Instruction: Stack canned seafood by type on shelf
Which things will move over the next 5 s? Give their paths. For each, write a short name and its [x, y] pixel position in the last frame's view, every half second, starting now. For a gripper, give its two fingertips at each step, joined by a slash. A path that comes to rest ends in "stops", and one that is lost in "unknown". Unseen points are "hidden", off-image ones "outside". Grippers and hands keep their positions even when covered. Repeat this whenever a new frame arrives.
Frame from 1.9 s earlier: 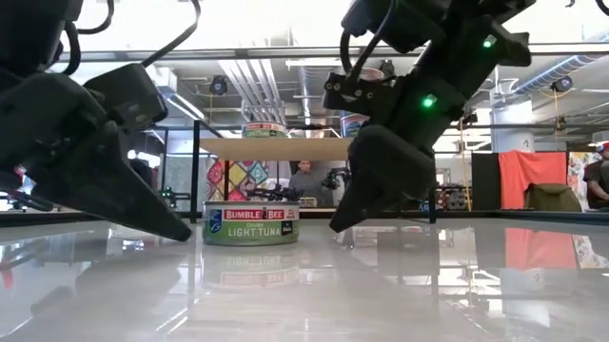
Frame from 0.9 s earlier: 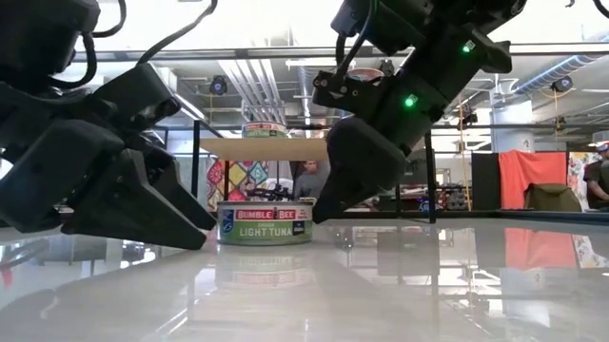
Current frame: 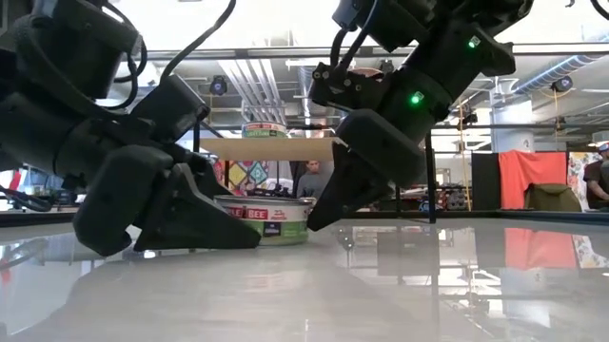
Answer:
green tuna can: [264, 220] [264, 220] [252, 112] [248, 79] [257, 89] [267, 111] [266, 119] [266, 121] stops
robot's left gripper: [261, 223]/[260, 247] [265, 222]/[267, 239] [259, 139]/[262, 130] [238, 71]/[254, 57] [250, 95]/[270, 88] [265, 123]/[287, 118] [258, 126]/[281, 122] [257, 131]/[279, 127] [258, 131]/[279, 127] [258, 131]/[279, 127] [262, 129]/[283, 123]
robot's right gripper: [305, 218]/[317, 204] [304, 236]/[316, 220] [346, 174]/[355, 170] [319, 65]/[329, 85] [297, 32]/[308, 49] [286, 4]/[297, 13] [276, 60]/[288, 63] [271, 94]/[281, 96] [266, 103]/[274, 105] [267, 105]/[273, 106] [266, 111]/[270, 112]

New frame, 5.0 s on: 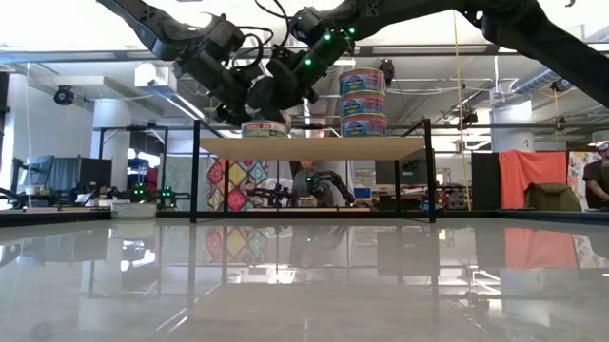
robot's left gripper: [262, 129]/[283, 123] [260, 132]/[281, 127] [257, 134]/[278, 130] [257, 133]/[277, 131] [255, 128]/[274, 125] [252, 130]/[271, 127] [248, 131]/[266, 128] [245, 126]/[262, 124] [247, 128]/[262, 125] [255, 125]/[270, 122] [252, 123]/[267, 119]
robot's right gripper: [266, 111]/[270, 112] [267, 121]/[268, 121] [268, 123]/[269, 123] [270, 124]/[271, 124] [271, 124]/[272, 124] [272, 125]/[272, 125] [274, 126]/[275, 127] [275, 127]/[275, 127] [267, 119]/[267, 119] [256, 112]/[257, 112] [256, 112]/[257, 112]

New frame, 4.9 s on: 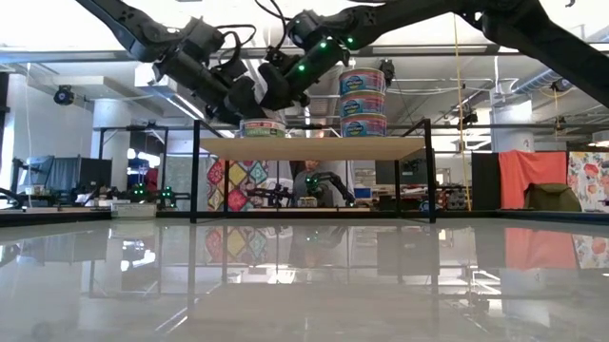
robot's left gripper: [253, 125]/[268, 122] [243, 124]/[258, 124] [251, 133]/[266, 129] [254, 130]/[268, 127] [254, 130]/[267, 127] [253, 131]/[265, 126] [248, 127]/[258, 121] [242, 107]/[250, 100] [250, 87]/[256, 75] [259, 109]/[266, 99] [258, 127]/[262, 124]
robot's right gripper: [257, 113]/[257, 113] [255, 111]/[256, 112] [253, 114]/[254, 114] [255, 121]/[256, 121] [257, 123]/[258, 123] [258, 124]/[258, 125] [262, 129]/[263, 130] [265, 130]/[266, 131] [261, 126]/[262, 126] [265, 92]/[266, 93] [271, 62]/[272, 63]

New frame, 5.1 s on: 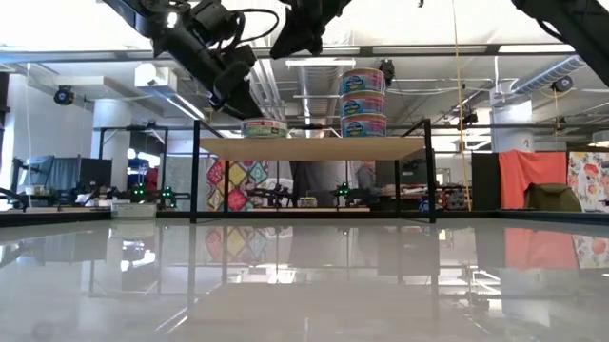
robot's left gripper: [258, 127]/[262, 125] [252, 126]/[254, 126] [253, 121]/[256, 121] [242, 68]/[244, 65] [188, 15]/[181, 1] [105, 7]/outside [91, 104]/[86, 96] [96, 116]/[101, 115] [151, 106]/[151, 106] [142, 144]/[142, 144] [142, 183]/[142, 183]
robot's right gripper: [271, 57]/[272, 58] [270, 51]/[271, 52] [274, 55]/[275, 56] [275, 48]/[275, 49] outside/[272, 1] outside outside outside outside outside outside

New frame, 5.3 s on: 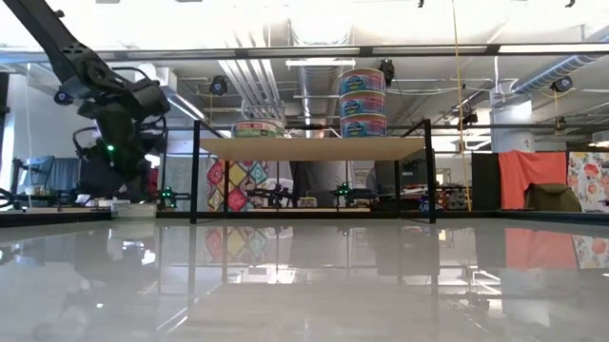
green tuna can: [133, 212] [139, 212] [133, 213] [134, 214] [144, 215] [153, 216] [162, 217] [191, 218] [233, 220] [275, 222] [292, 222]
robot's left gripper: [139, 192]/[139, 192] [148, 203]/[148, 203] [134, 212]/[134, 211] [134, 209]/[134, 209] [143, 210]/[143, 210] [201, 176]/[201, 176] [193, 151]/[193, 151] [170, 198]/[170, 198] [291, 182]/[291, 182] [233, 185]/[233, 185] [231, 248]/[231, 248]
robot's right gripper: outside outside outside outside outside outside outside [351, 51]/[353, 51] [377, 66]/[378, 66] [407, 128]/[408, 126] [361, 215]/[362, 213]

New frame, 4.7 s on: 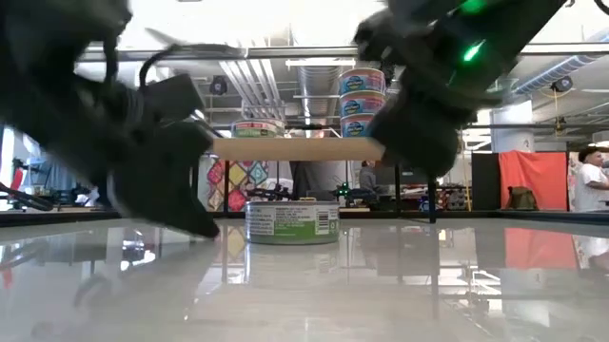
green tuna can: [292, 222] [292, 222] [306, 223] [319, 224] [333, 225] [339, 225] [345, 224] [351, 224] [351, 224] [352, 224] [358, 224]
robot's left gripper: [214, 231]/[214, 231] [237, 237]/[237, 237] [282, 219]/[282, 219] [278, 232]/[278, 232] [313, 207]/[313, 207] [273, 152]/[273, 152] [282, 229]/[282, 229] [291, 221]/[291, 221] [291, 225]/[291, 225] [300, 235]/[300, 235] [273, 230]/[273, 230]
robot's right gripper: [392, 158]/[393, 156] [350, 219]/[351, 218] [375, 190]/[375, 189] [372, 203]/[372, 201] [401, 220]/[400, 218] [418, 190]/[417, 188] [400, 218]/[399, 216] [420, 220]/[419, 218] [412, 205]/[412, 203] [409, 208]/[408, 206] [448, 195]/[447, 193]

